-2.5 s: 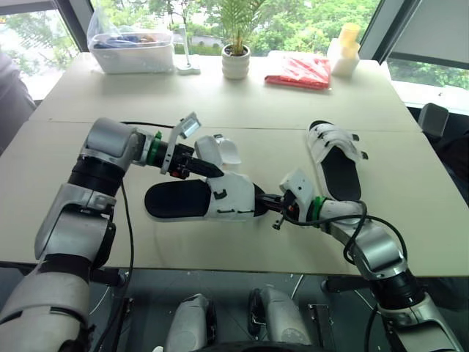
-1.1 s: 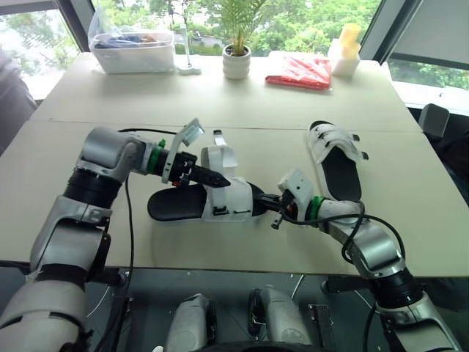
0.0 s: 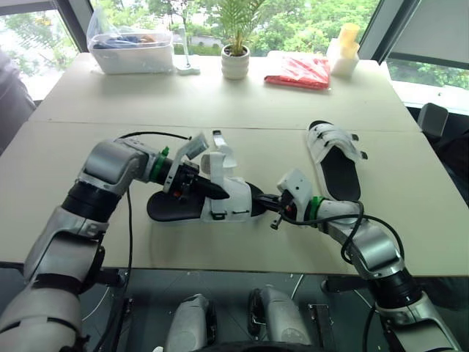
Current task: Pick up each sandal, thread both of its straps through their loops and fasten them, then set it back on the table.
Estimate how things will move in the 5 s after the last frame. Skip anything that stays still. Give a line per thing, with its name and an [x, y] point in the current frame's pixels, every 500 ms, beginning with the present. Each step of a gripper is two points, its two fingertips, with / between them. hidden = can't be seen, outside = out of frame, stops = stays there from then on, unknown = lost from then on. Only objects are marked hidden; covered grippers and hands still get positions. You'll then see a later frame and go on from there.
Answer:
white sandal with black insole: [210, 200] [210, 200] [210, 200] [210, 200] [209, 200] [209, 200] [209, 196] [210, 191] stops
left gripper: [229, 196]/[226, 197] [229, 213]/[225, 206] [228, 231]/[224, 214] [227, 249]/[223, 222] [233, 227]/[229, 212] [239, 206]/[236, 203] [234, 182]/[228, 178] [222, 156]/[210, 144] [221, 162]/[211, 147] [228, 147]/[222, 141] [235, 133]/[233, 136]

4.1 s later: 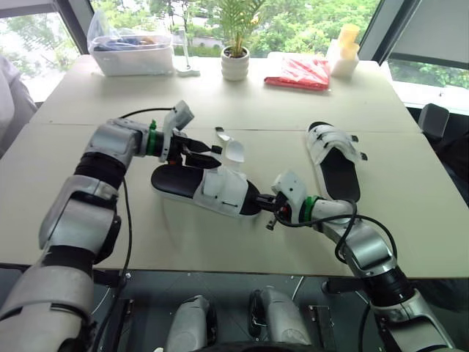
left gripper: [221, 164]/[212, 150] [229, 143]/[224, 139] [237, 137]/[234, 139] [226, 155]/[224, 157] [221, 149]/[213, 140] [223, 164]/[219, 160] [217, 160]/[214, 158] [233, 143]/[229, 140] [247, 131]/[245, 129] [252, 132]/[249, 131] [257, 132]/[254, 133]

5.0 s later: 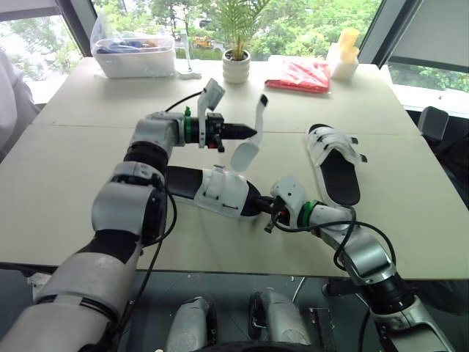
left gripper: [257, 132]/[254, 133] [242, 165]/[241, 164] [226, 189]/[227, 182] [222, 179]/[222, 153] [266, 166]/[263, 157] [273, 178]/[272, 174] [262, 188]/[264, 185] [268, 156]/[266, 154] [243, 197]/[241, 186] [240, 202]/[235, 187] [236, 207]/[228, 187]

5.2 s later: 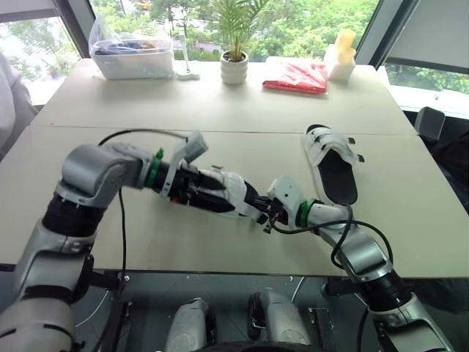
left gripper: [235, 209]/[226, 188] [237, 211]/[249, 195] [231, 210]/[234, 202] [237, 209]/[240, 205] [223, 215]/[228, 208] [215, 224]/[219, 202] [224, 236]/[217, 218] [247, 232]/[239, 226] [247, 198]/[242, 196] [245, 175]/[241, 176] [242, 192]/[239, 192]

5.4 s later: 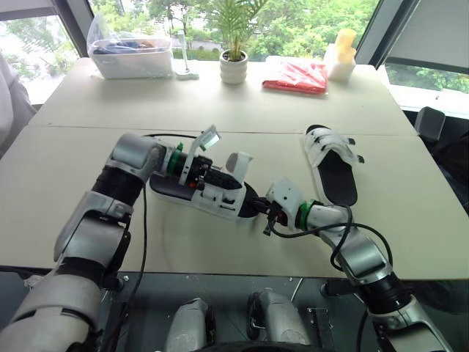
white sandal with black insole: [205, 193] [205, 193] [205, 193] [206, 193] [207, 193] [208, 192] [211, 187] [214, 183] [211, 183] [210, 187] [209, 188]
left gripper: [242, 186]/[239, 188] [241, 189]/[238, 190] [237, 195]/[235, 194] [222, 215]/[222, 205] [207, 235]/[208, 215] [199, 248]/[201, 222] [218, 229]/[219, 214] [233, 213]/[233, 207] [230, 214]/[231, 209] [219, 246]/[220, 240] [223, 237]/[223, 231]

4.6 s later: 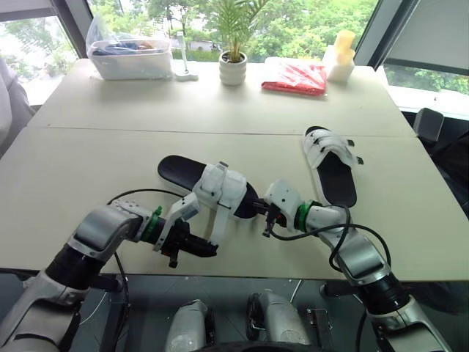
white sandal with black insole: [210, 188] [209, 188] [209, 188] [209, 188] [209, 188] [209, 188] [209, 188] [209, 188] [210, 189] [212, 189] [223, 187]
left gripper: [217, 254]/[218, 248] [224, 232]/[224, 227] [239, 180]/[232, 175] [239, 174]/[231, 165] [244, 176]/[240, 165] [251, 163]/[250, 160] [237, 169]/[235, 164] [251, 158]/[248, 145] [239, 181]/[239, 177] [236, 172]/[236, 167] [208, 180]/[205, 167]
right gripper: [248, 202]/[248, 207] [247, 202]/[247, 207] [246, 201]/[246, 207] [246, 202]/[246, 207] [246, 202]/[246, 207] [246, 202]/[246, 207] [246, 202]/[246, 207] [246, 202]/[246, 207] [247, 202]/[247, 208] [249, 204]/[249, 209] [260, 212]/[259, 216]

